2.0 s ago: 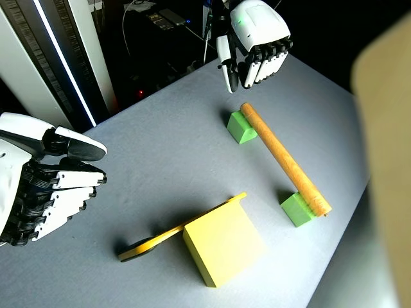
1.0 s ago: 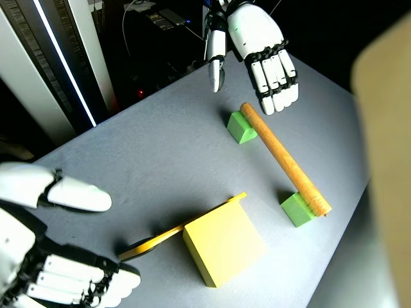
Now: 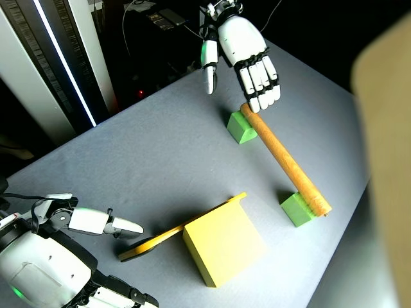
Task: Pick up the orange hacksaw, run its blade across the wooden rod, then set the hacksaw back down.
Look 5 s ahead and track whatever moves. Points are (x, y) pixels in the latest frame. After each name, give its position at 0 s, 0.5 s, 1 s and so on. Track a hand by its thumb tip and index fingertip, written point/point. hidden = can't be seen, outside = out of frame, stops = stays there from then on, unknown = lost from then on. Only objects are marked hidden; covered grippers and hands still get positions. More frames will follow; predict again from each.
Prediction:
orange hacksaw with black handle: (180, 228) (180, 228) (180, 228) (180, 228) (180, 227) (177, 222) (177, 208) (182, 191) (214, 156) (250, 129) (261, 127)
left robot hand: (142, 231)/(158, 306) (141, 224)/(167, 291) (151, 222)/(175, 280) (155, 219)/(179, 268) (158, 218)/(180, 260) (157, 219)/(170, 241) (158, 208)/(169, 219) (163, 186)/(178, 198) (198, 140)/(222, 159) (243, 114)/(276, 134) (258, 115)/(290, 133)
right robot hand: (210, 93)/(256, 112) (203, 98)/(247, 117) stops

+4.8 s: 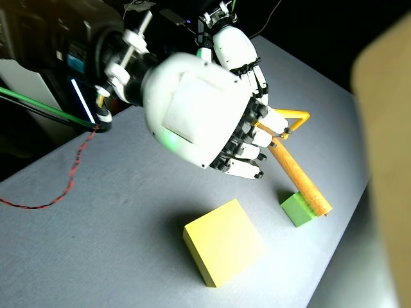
orange hacksaw with black handle: (256, 123) (269, 133) (264, 145) (258, 157) (254, 157) (250, 158) (260, 139) (256, 118) (220, 130) (173, 159) (175, 177)
left robot hand: (252, 109)/(286, 128) (268, 123)/(295, 141) (259, 135)/(290, 154) (250, 148)/(284, 167) (246, 148)/(280, 168) (242, 148)/(275, 169) (254, 132)/(281, 150) (250, 110)/(282, 127) (216, 120)/(244, 136) (172, 150)/(187, 163) (167, 175)/(177, 185)

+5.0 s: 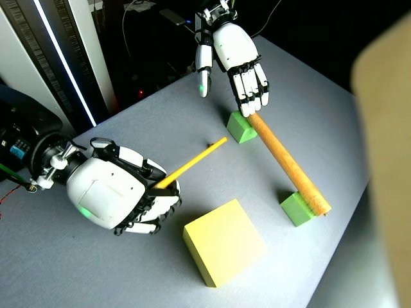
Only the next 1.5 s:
orange hacksaw with black handle: (175, 177) (182, 185) stops
left robot hand: (167, 175)/(177, 185) (159, 176)/(178, 228) (148, 164)/(134, 209) (120, 176)/(113, 194)
right robot hand: (204, 96)/(246, 116) (198, 93)/(245, 118) (174, 88)/(213, 100) (184, 100)/(196, 101)

